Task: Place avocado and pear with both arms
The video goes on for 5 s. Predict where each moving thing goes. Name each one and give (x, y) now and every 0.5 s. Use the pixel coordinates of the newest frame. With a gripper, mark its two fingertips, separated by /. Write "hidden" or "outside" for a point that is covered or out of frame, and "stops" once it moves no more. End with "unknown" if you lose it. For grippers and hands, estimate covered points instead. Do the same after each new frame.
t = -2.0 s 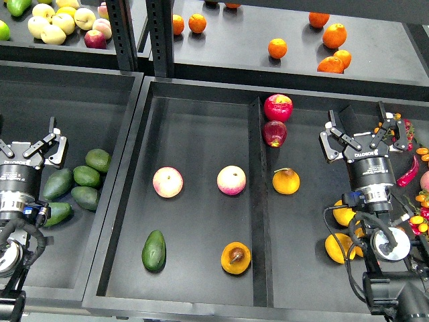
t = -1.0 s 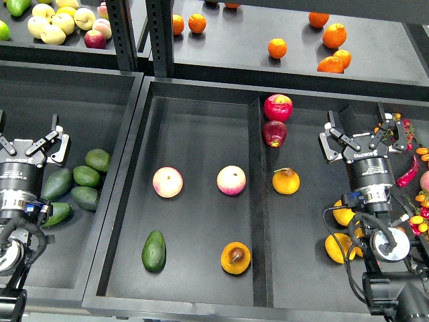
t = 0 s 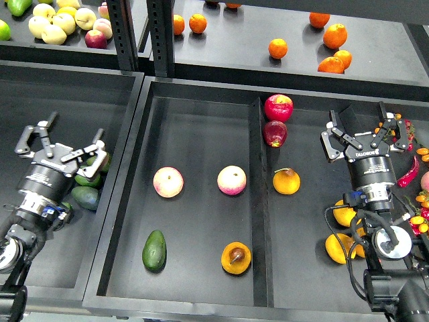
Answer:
dark green avocado: (153, 251) (153, 251) (153, 251) (153, 251) (153, 251) (153, 251) (153, 251) (153, 251) (154, 251) (155, 253) (162, 242)
robot's left gripper: (86, 113)/(123, 134) (136, 118)/(149, 160) (154, 219)/(129, 247) (167, 228)/(137, 245) (162, 229)/(131, 242) (159, 235)/(127, 246) (160, 238)/(128, 250) (164, 242)/(132, 254) (160, 248)/(134, 258) (159, 251)/(140, 258) (165, 239)/(152, 246)
robot's right gripper: (379, 111)/(336, 117) (374, 98)/(334, 102) (376, 95)/(336, 99) (380, 95)/(339, 98) (386, 90)/(344, 91) (393, 85)/(351, 85) (396, 80)/(353, 80) (398, 78)/(355, 78) (402, 78)/(359, 77) (405, 77)/(361, 76) (407, 80)/(363, 79)

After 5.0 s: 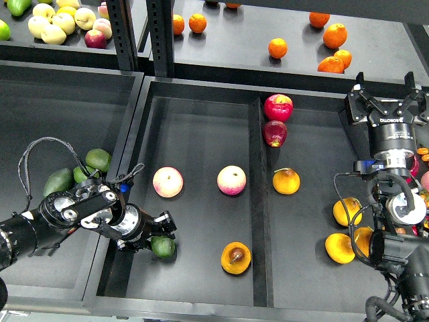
dark green avocado: (162, 242) (104, 172) (73, 187) (73, 188) (73, 188) (72, 209) stops
robot's left gripper: (165, 239)/(152, 245) (116, 171)/(103, 180) (77, 180)/(63, 192) (77, 195)/(58, 212) (78, 193)/(51, 215) (76, 189)/(49, 212) (84, 181)/(58, 205) (102, 182)/(77, 206) (101, 183)/(76, 207) stops
robot's right gripper: (407, 80)/(363, 79) (406, 82)/(362, 81) (406, 81)/(362, 80) (408, 82)/(364, 80) (405, 84)/(362, 83) (330, 110)/(300, 137) (299, 167)/(296, 203) (292, 197)/(307, 229) (249, 224)/(270, 253) (235, 241)/(255, 270) (237, 240)/(255, 266)

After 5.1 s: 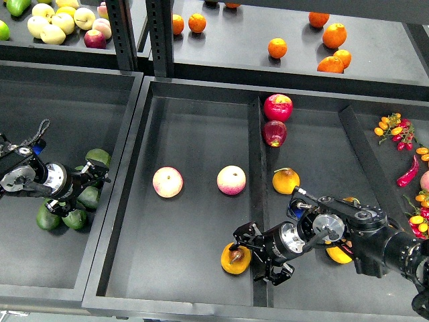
yellow-orange pear: (236, 258) (236, 258) (236, 258) (232, 256) (240, 210) (275, 199) (305, 240) (314, 256) (308, 254) stops
robot's left gripper: (103, 185)/(78, 209) (103, 185)/(78, 210) (105, 185)/(80, 210) (105, 188)/(80, 212) (105, 188)/(80, 213) (105, 187)/(81, 212) (108, 188)/(83, 212) (108, 188)/(83, 212) (118, 174)/(97, 201) (145, 127)/(143, 163) (146, 86)/(167, 120)
robot's right gripper: (237, 239)/(255, 265) (229, 236)/(244, 260) (232, 239)/(241, 256) (228, 243)/(234, 257) (237, 206)/(241, 219) (292, 192)/(296, 205) (311, 236)/(315, 250) (313, 239)/(319, 262) (313, 193)/(317, 225) (333, 138)/(323, 171) (311, 92)/(281, 116)

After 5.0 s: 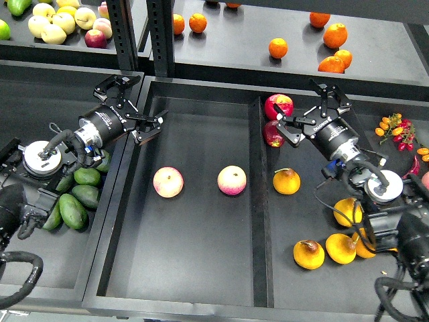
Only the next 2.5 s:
robot's left gripper: (146, 87)/(167, 121) (88, 85)/(124, 103) (64, 87)/(105, 103) (57, 109)/(99, 124) (52, 124)/(94, 139) (49, 129)/(92, 144)
robot's right gripper: (311, 93)/(282, 118) (359, 85)/(321, 87) (377, 90)/(337, 91) (372, 106)/(332, 108) (372, 126)/(331, 129) (367, 122)/(326, 126)

